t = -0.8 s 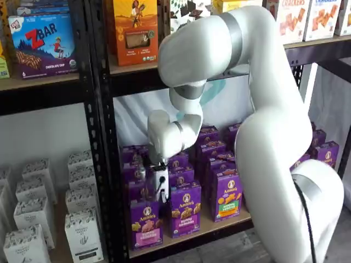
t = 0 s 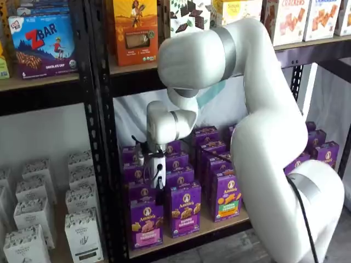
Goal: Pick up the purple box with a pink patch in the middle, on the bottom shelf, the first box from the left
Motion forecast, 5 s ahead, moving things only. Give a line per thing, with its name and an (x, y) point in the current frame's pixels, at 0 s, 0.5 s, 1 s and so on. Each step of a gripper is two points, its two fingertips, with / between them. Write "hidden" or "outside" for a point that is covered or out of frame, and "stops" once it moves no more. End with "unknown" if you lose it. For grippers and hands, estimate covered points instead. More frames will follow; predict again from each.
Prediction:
purple box with pink patch: (146, 224) (146, 224) (146, 224) (146, 224) (146, 224) (146, 224) (147, 225) (147, 225) (147, 226) (148, 227) (153, 229)
robot gripper: (160, 204)/(156, 194) (158, 209)/(155, 199) (156, 214)/(153, 204) (155, 220)/(152, 209) (155, 222)/(152, 211) (155, 222)/(152, 213) (154, 221)/(152, 214) (153, 220)/(151, 214) (153, 220)/(151, 214) (154, 219)/(152, 213) (159, 218)/(157, 212)

